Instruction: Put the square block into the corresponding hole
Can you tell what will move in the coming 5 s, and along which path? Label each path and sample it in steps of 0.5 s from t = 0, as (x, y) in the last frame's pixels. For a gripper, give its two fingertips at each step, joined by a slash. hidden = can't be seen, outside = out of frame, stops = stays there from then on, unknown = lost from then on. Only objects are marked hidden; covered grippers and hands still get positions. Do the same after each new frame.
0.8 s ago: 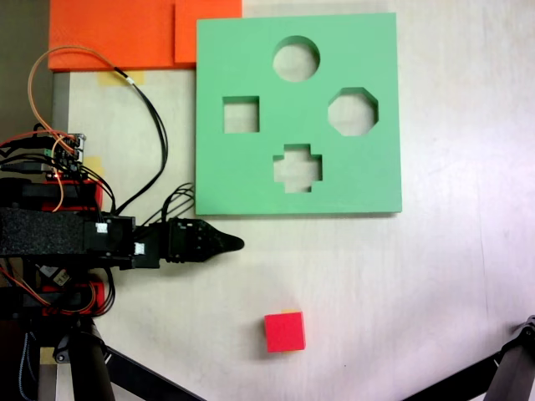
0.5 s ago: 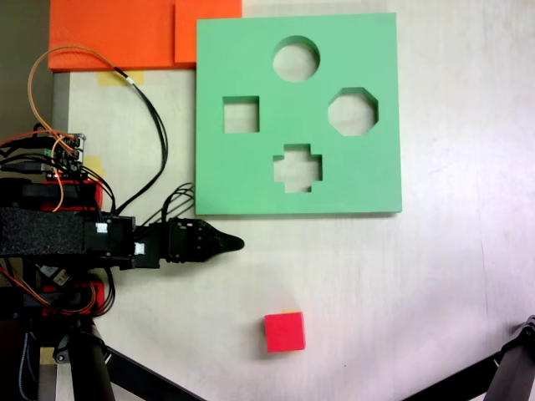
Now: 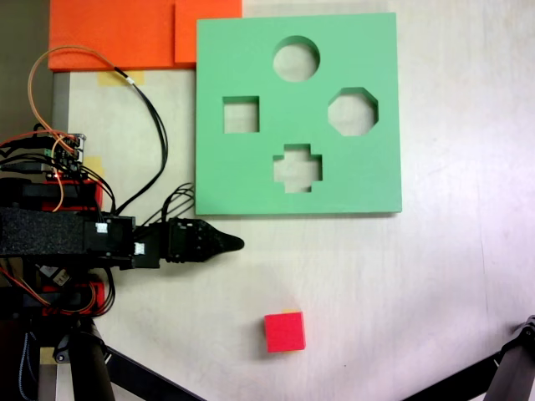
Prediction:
red square block: (284, 332) (284, 332) (284, 332) (284, 332) (284, 332) (285, 329) (280, 319) (273, 308) (265, 211) (259, 117) (252, 108)
black robot gripper: (241, 244)/(242, 244) (219, 262)/(225, 300) (186, 272)/(181, 307) (228, 296)/(219, 343) (284, 312)/(282, 367) (285, 310)/(283, 351) (279, 300)/(280, 339) (273, 289)/(271, 329) (264, 188)/(262, 230) (257, 93)/(256, 135) (250, 83)/(248, 125)

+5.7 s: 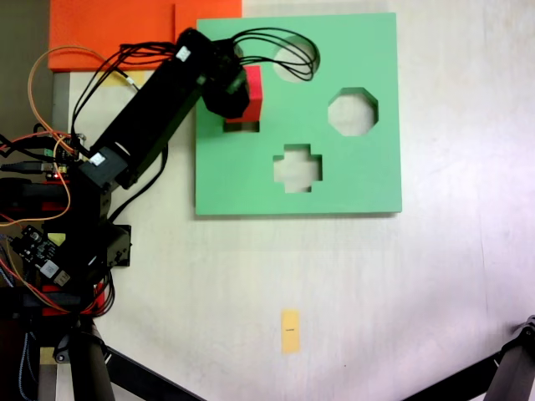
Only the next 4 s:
red square block: (242, 94) (241, 99) (244, 104) (242, 105) (239, 107) stops
black robot gripper: (239, 69)/(238, 111) (237, 74)/(237, 115) (242, 79)/(241, 120) (241, 80)/(239, 121) (235, 82)/(236, 128) (225, 80)/(242, 152) (251, 176)/(265, 229) (250, 244)/(254, 248) (242, 238)/(244, 239)

